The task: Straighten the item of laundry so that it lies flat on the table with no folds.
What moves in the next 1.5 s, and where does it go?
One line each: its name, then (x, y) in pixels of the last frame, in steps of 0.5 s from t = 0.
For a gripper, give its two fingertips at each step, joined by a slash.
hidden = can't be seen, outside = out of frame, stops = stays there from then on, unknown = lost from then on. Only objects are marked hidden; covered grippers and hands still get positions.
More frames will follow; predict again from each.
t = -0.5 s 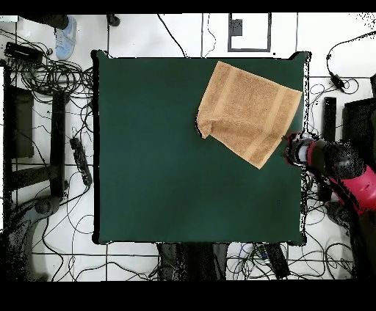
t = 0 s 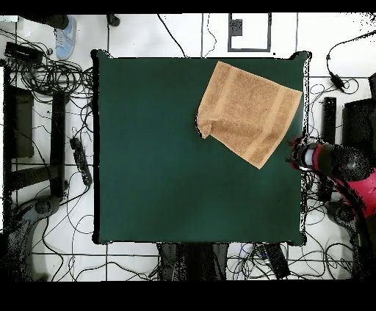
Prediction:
gripper: (289, 145)/(288, 157) (276, 144)/(275, 155) (262, 138)/(260, 149) (251, 132)/(248, 142)

